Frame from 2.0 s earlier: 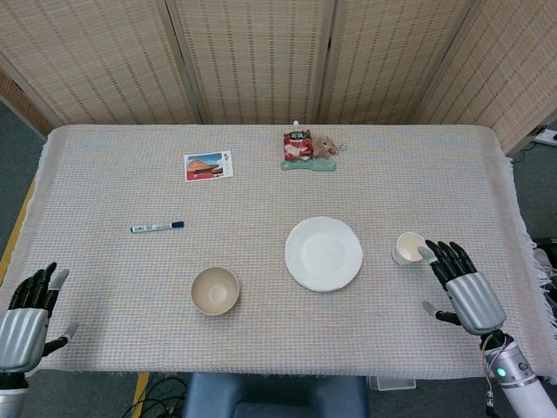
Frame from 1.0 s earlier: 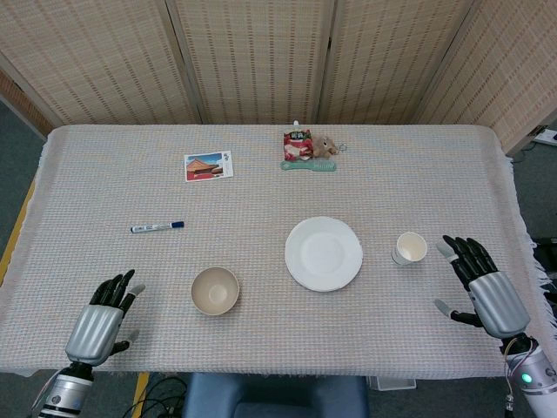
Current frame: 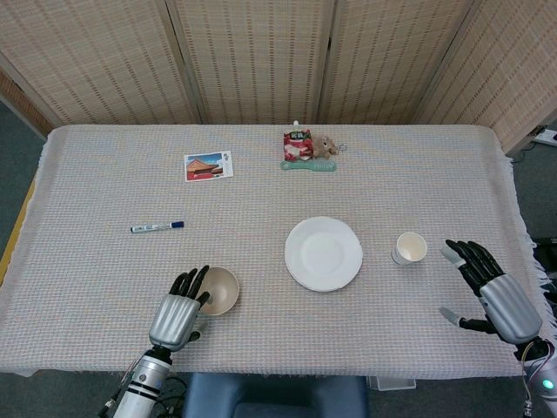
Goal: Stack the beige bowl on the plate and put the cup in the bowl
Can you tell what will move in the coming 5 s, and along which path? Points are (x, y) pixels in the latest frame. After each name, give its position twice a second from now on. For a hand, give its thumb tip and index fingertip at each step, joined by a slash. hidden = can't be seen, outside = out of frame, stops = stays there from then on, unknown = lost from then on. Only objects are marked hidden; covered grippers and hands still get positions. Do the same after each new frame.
beige bowl: (215, 291) (215, 291) (215, 290) (215, 289) (215, 289) (215, 289) (206, 287) (212, 281) (246, 273) (276, 263) (302, 253)
left robot hand: (205, 320)/(209, 300) (209, 317)/(214, 301) (209, 313)/(212, 300) (208, 313)/(211, 301) (207, 313)/(211, 301) (207, 312)/(210, 301) (205, 311)/(208, 300) (213, 307)/(216, 294) (243, 300)/(248, 286) (272, 287)/(278, 275) (297, 278)/(304, 264)
right robot hand: (440, 308)/(441, 249) (442, 309)/(444, 250) (443, 307)/(445, 247) (440, 307)/(442, 248) (439, 307)/(440, 248) (440, 307)/(442, 248) (439, 307)/(440, 248) (441, 305)/(443, 246) (452, 302)/(460, 241) (466, 293)/(480, 231) (484, 283)/(504, 221)

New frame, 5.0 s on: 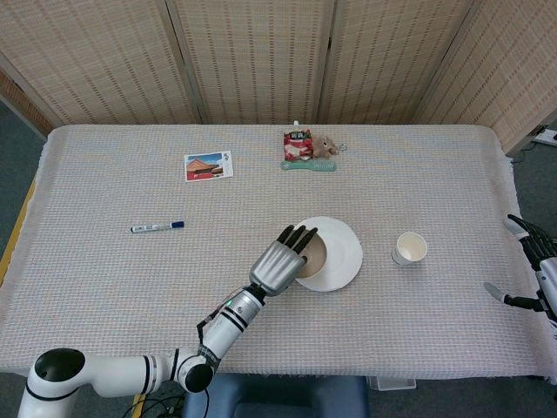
beige bowl: (302, 253) (312, 248) (316, 252) (322, 254) stops
left robot hand: (297, 278)/(304, 264) (306, 272)/(315, 258) (310, 274)/(320, 261) (317, 277)/(327, 263) (321, 275)/(333, 262) (321, 275)/(335, 260) (319, 278)/(347, 245) (317, 281)/(346, 248) (233, 276)/(252, 228) (156, 280)/(160, 227) (118, 276)/(115, 222)
right robot hand: (484, 283)/(504, 221) (485, 279)/(506, 218) (489, 279)/(509, 217) (492, 280)/(512, 217) (491, 280)/(512, 217) (493, 280)/(513, 217) (492, 280)/(513, 216) (485, 283)/(504, 221) (469, 291)/(484, 229) (438, 280)/(433, 220) (420, 265)/(400, 211)

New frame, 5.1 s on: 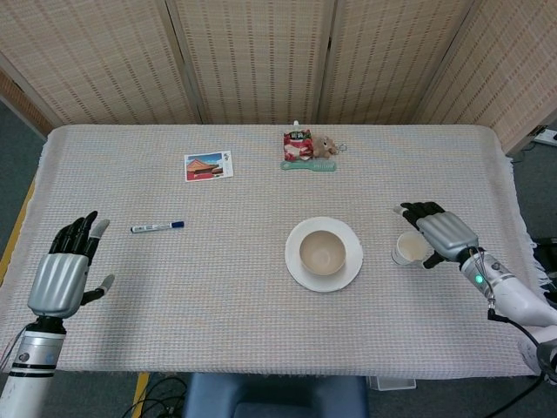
white paper cup: (409, 248) (409, 248) (412, 250) (404, 245) (370, 238) (334, 245) (323, 247) stops
left robot hand: (112, 275)/(108, 220) (113, 274)/(108, 220) (112, 273)/(107, 219) (109, 273)/(103, 219) (102, 273)/(93, 219) (95, 276)/(83, 222) (91, 278)/(78, 222) (88, 279)/(74, 223) (86, 280)/(70, 225) (87, 279)/(73, 223) (86, 282)/(76, 228)
right robot hand: (417, 262)/(394, 209) (416, 264)/(396, 216) (416, 264)/(400, 227) (407, 260)/(394, 230) (375, 254)/(359, 224) (340, 260)/(321, 231) (330, 261)/(310, 234) (330, 261)/(307, 229) (330, 263)/(301, 224) (342, 255)/(311, 211) (401, 249)/(386, 193)

